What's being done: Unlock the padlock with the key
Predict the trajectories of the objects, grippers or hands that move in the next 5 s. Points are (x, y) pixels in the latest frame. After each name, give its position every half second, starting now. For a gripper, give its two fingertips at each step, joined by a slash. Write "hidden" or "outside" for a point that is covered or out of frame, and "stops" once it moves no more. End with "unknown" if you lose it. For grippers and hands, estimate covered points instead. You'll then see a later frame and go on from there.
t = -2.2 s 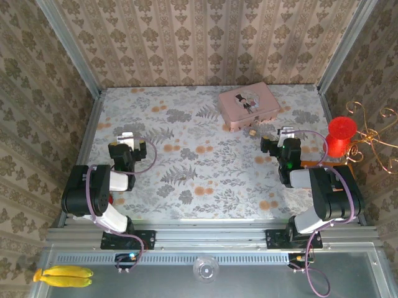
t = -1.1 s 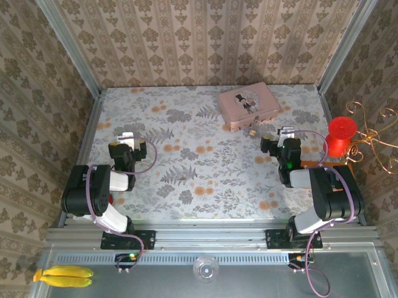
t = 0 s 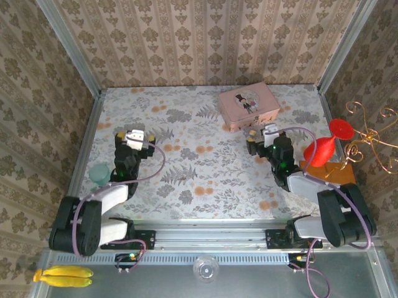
robot's left gripper: (125, 133)/(149, 136) (124, 119)/(148, 118) (130, 138)/(147, 134) (138, 162)/(156, 156) (142, 174)/(161, 169) (140, 175)/(159, 171) (138, 173)/(157, 170) (136, 173)/(156, 169) (135, 174)/(155, 170) (136, 173)/(155, 169) (149, 171)/(164, 168)
robot's right gripper: (252, 138)/(274, 132) (229, 125)/(250, 114) (227, 140)/(245, 135) (203, 159)/(223, 153) (187, 172)/(200, 170) (181, 174)/(189, 173) (182, 177)/(189, 176) (183, 177)/(188, 176) (186, 177)/(187, 177) (189, 180)/(189, 180) (191, 172)/(192, 172)

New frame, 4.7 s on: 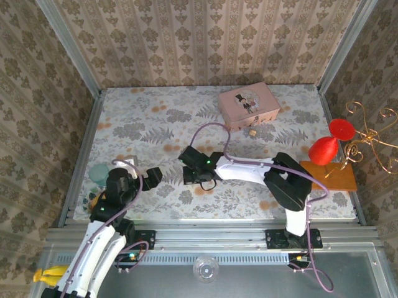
small metal key: hidden hidden hidden hidden hidden hidden hidden (192, 165) (193, 161) (194, 156) (196, 151)
robot's left gripper: (141, 172)/(158, 169) (153, 171)/(167, 169) (161, 162)/(175, 165) (170, 151)/(186, 162) (182, 154)/(192, 166) (191, 160)/(196, 170) (193, 163)/(196, 170) (193, 165)/(193, 166) (188, 156)/(188, 156) (189, 148)/(189, 148) (193, 151)/(193, 152)
robot's right gripper: (190, 177)/(190, 177) (191, 169)/(192, 169) (199, 156)/(200, 156) (206, 152)/(206, 152) (203, 154)/(203, 154) (196, 157)/(196, 157) (192, 157)/(193, 157) (192, 158)/(192, 158) (196, 156)/(201, 156) (210, 154)/(220, 157) (212, 158)/(219, 163)

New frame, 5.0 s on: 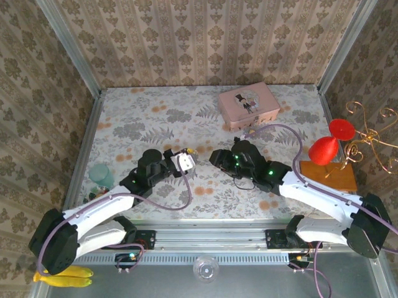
small metal key: (196, 151) (198, 154) (201, 158) (202, 160) (202, 160) (203, 161) (209, 161) (236, 157) (263, 153) (272, 156) (274, 160)
robot's left gripper: (193, 152)/(193, 152) (197, 158)/(198, 159) (198, 158)/(198, 158) (200, 162)/(200, 162) (200, 162)/(200, 162) (201, 163)/(201, 163) (201, 161)/(202, 163) (187, 127)/(196, 135) (222, 131)/(232, 135) (245, 134)/(256, 137) (247, 131)/(260, 134)
robot's right gripper: (211, 158)/(219, 163) (201, 160)/(207, 164) (201, 159)/(206, 163) (201, 156)/(205, 161) (203, 157)/(207, 161) (203, 158)/(206, 162) (205, 159)/(206, 160) (244, 145)/(244, 145) (270, 150)/(271, 150) (278, 154)/(279, 154) (277, 158)/(278, 158)

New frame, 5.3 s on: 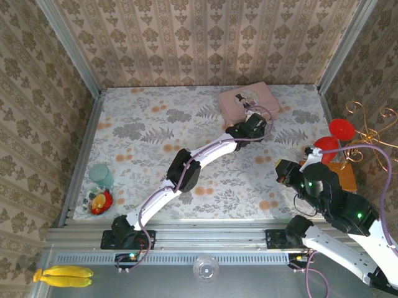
pink tin box: (249, 106) (244, 108) (226, 115) (209, 134) (204, 144) stops
robot's left gripper: (249, 130)/(259, 131) (243, 131)/(248, 132) (215, 140)/(220, 140) (188, 156)/(193, 156) (186, 171)/(191, 171) (190, 167)/(202, 168) (185, 174)/(196, 175) (195, 173)/(201, 174) (200, 176)/(202, 177) stops
robot's right gripper: (278, 161)/(278, 161) (272, 160)/(273, 160) (259, 160)/(260, 160) (242, 161)/(243, 161) (234, 166)/(235, 167) (233, 173)/(234, 173) (220, 181)/(221, 182) (218, 177)/(219, 177) (219, 177)/(219, 177) (218, 177)/(218, 177) (216, 180)/(217, 180)

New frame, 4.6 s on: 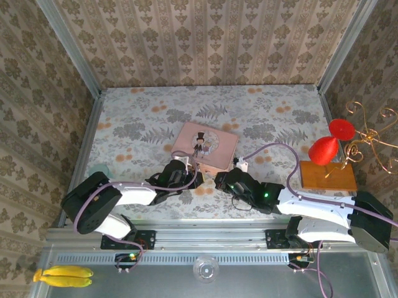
small metal key: hidden hidden hidden (210, 186) (209, 184) (208, 181) (207, 181) (206, 178) (205, 176) stops
robot's left gripper: (201, 176)/(203, 176) (202, 174)/(203, 174) (200, 173)/(201, 172) (199, 172)/(201, 171) (201, 171)/(202, 170) (201, 169)/(202, 168) stops
robot's right gripper: (217, 176)/(217, 177) (216, 183)/(217, 183) (213, 183)/(213, 183) (212, 186)/(212, 186) (212, 183)/(212, 183) (212, 180)/(212, 181) (211, 180)/(212, 180) (210, 177)/(210, 177) stops

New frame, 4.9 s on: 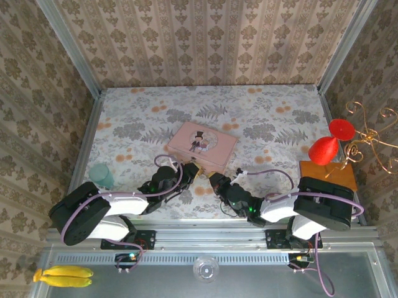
robot's left gripper: (199, 167)/(200, 166) (200, 167)/(200, 166) (200, 167)/(200, 166) (200, 168)/(201, 166) (200, 168)/(201, 167) (201, 168)/(201, 167) (202, 169)/(202, 168) (196, 170)/(197, 169) (195, 173)/(197, 172) stops
robot's right gripper: (211, 174)/(211, 174) (211, 173)/(211, 174) (210, 173)/(210, 174) (211, 173)/(211, 173) (212, 172)/(212, 172) (209, 173)/(209, 174) (208, 173)/(210, 177) (209, 171)/(216, 173) (202, 183)/(207, 179) (198, 188)/(203, 183) (200, 186)/(202, 183)

